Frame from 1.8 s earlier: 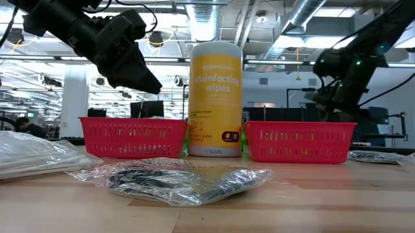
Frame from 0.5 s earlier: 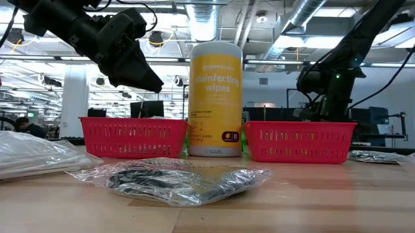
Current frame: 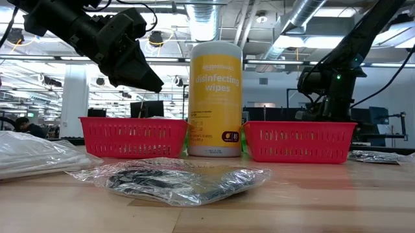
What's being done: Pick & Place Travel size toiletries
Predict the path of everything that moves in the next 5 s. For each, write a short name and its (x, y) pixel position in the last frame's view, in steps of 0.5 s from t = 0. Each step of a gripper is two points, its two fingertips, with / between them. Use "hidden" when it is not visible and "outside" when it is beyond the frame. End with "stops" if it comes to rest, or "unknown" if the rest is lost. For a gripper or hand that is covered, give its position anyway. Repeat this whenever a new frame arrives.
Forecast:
small clear toiletry packet: hidden hidden hidden hidden (296, 96) (274, 56) (250, 36) (226, 20) (206, 7) (204, 5) (204, 5)
robot's left gripper: (161, 90)/(163, 87) (161, 90)/(163, 87) (161, 90)/(163, 87) (163, 88)/(165, 84) (169, 77)/(171, 72) (174, 69)/(175, 62) (186, 31)/(186, 22) (190, 6)/outside (190, 4)/outside (190, 6)/outside outside
robot's right gripper: (320, 151)/(332, 153) (324, 152)/(328, 152) (321, 147)/(324, 147) (309, 124)/(312, 125) (288, 97)/(290, 99) (273, 55)/(273, 58) (260, 27)/(259, 32) (225, 10)/(224, 14) (200, 5)/(200, 9) outside/(199, 4) outside/(198, 3)

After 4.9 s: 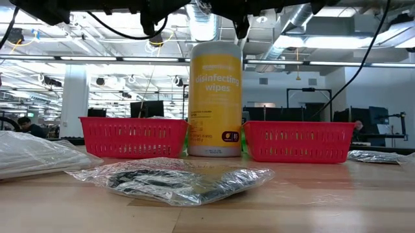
small clear toiletry packet: (204, 5) (204, 5) (204, 4) (204, 4) (201, 5) (176, 8) (153, 42) (133, 86) (119, 109) (126, 120) (134, 119)
robot's left gripper: outside (208, 4)/outside outside outside outside outside (169, 31)/(169, 28) (153, 77)/(153, 75) (141, 100)/(141, 98) (142, 116)/(143, 114) (145, 115)/(147, 109)
robot's right gripper: outside/(198, 3) outside/(198, 3) (199, 0)/(199, 4) outside/(199, 5) (200, 2)/(200, 12) (204, 13)/(205, 30) (212, 17)/(210, 34) (225, 40)/(223, 53) (229, 41)/(226, 54) (232, 46)/(229, 58) (234, 49)/(232, 61)

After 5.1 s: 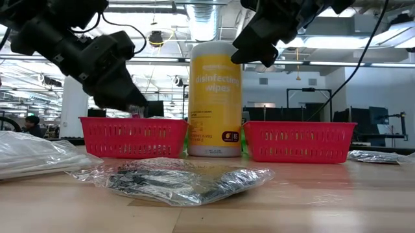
robot's left gripper: (146, 113)/(149, 106) (158, 97)/(161, 87) (161, 92)/(164, 80) (161, 91)/(164, 78) (162, 90)/(165, 77) (163, 88)/(166, 75) stops
robot's right gripper: (235, 49)/(232, 62) (255, 61)/(253, 72) (318, 87)/(316, 95) (374, 94)/(367, 100) outside outside outside outside outside outside outside

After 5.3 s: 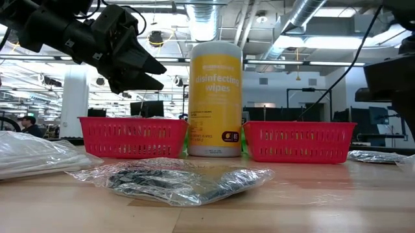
slim pink toiletry package: hidden (414, 160) (410, 131) (382, 100) (306, 79) (235, 42) (187, 13) (179, 3) (179, 3) (180, 3) (178, 8)
robot's left gripper: (163, 87)/(166, 73) (163, 87)/(167, 73) (163, 87)/(167, 73) (164, 85)/(167, 71) (165, 83)/(168, 68) (171, 61)/(168, 44) (176, 34)/(174, 15) (181, 15)/outside (184, 13)/outside (184, 6)/(184, 1) (184, 10)/(184, 8)
robot's right gripper: outside outside outside (370, 96)/(366, 96) (287, 74)/(285, 74) (213, 37)/(213, 38) outside outside outside outside outside

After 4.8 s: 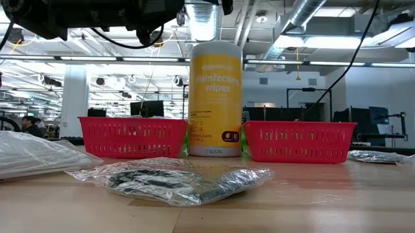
slim pink toiletry package: (180, 3) (174, 15) (168, 28) (152, 52) (133, 78) hidden hidden hidden hidden hidden hidden
robot's left gripper: (185, 6)/(184, 4) (183, 26)/(183, 24) (178, 37)/(178, 34) (154, 56)/(153, 53) (136, 89)/(136, 87) (131, 105)/(131, 103) (131, 106)/(131, 102) (124, 105)/(118, 95) (83, 99)/(66, 78) (64, 95)/(44, 73) (57, 136)/(39, 124)
robot's right gripper: outside (180, 7)/(182, 9) (182, 9)/(185, 13) (187, 19)/(191, 27) (193, 17)/(195, 25) (206, 31)/(206, 39) (209, 36)/(209, 43) (212, 40)/(211, 46) stops

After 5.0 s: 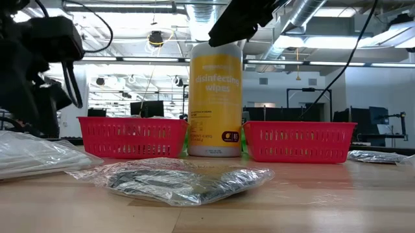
bag of cotton balls and swabs: (36, 156) (36, 155) (35, 156) (43, 154) (68, 137) (110, 101) (150, 62) (177, 36) (179, 39) stops
robot's left gripper: (57, 136)/(39, 124) (53, 154)/(36, 148) (44, 153)/(43, 152) (48, 152)/(48, 152) (71, 102)/(71, 102) (102, 33)/(102, 33) (135, 15)/(135, 15) (156, 16)/(156, 16) (157, 19)/(157, 19) stops
robot's right gripper: (211, 39)/(211, 45) (211, 39)/(211, 45) (211, 39)/(211, 45) (211, 40)/(211, 46) (211, 40)/(211, 46) (211, 39)/(210, 45) (207, 33)/(207, 40) (202, 25)/(202, 33) (208, 34)/(207, 40) (214, 41)/(213, 47) (207, 31)/(207, 39)

